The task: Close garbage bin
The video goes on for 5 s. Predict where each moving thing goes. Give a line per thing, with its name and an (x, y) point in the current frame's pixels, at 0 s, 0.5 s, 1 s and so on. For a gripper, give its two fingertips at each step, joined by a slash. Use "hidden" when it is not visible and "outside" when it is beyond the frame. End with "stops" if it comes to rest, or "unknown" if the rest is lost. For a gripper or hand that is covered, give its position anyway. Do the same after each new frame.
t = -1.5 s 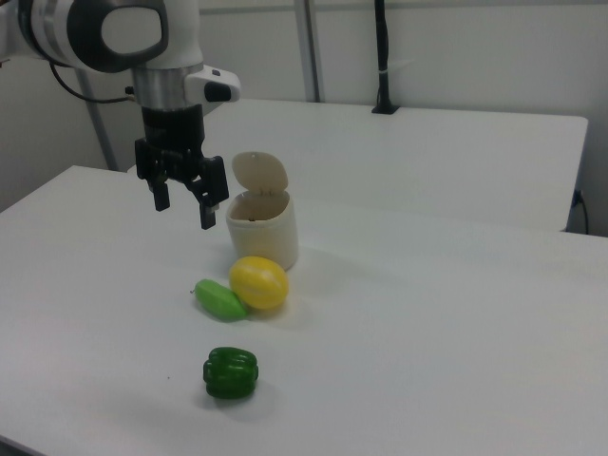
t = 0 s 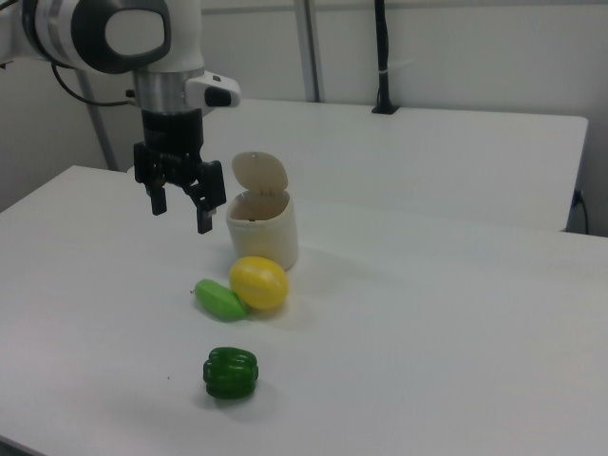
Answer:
cream bin lid: (260, 174) (260, 174) (260, 174) (260, 174) (260, 174) (260, 174) (260, 174) (259, 175) (260, 190) (260, 204) (261, 204)
gripper: (205, 230)/(164, 214) (215, 221)/(175, 206) (215, 198)/(206, 194) (235, 193)/(235, 193) (255, 158)/(255, 158) (261, 131)/(261, 130) (266, 138)/(266, 137) (270, 153)/(270, 153) (261, 187)/(260, 186) (261, 208)/(261, 208) (262, 209)/(262, 209)

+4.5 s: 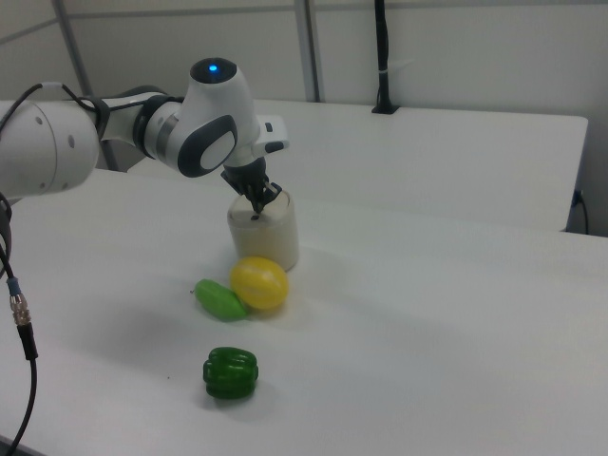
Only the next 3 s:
gripper: (261, 208)/(261, 208) (262, 209)/(262, 209) (260, 198)/(259, 198) (238, 224)/(229, 220) (229, 230)/(193, 215) (208, 235)/(167, 220) (213, 234)/(172, 218)

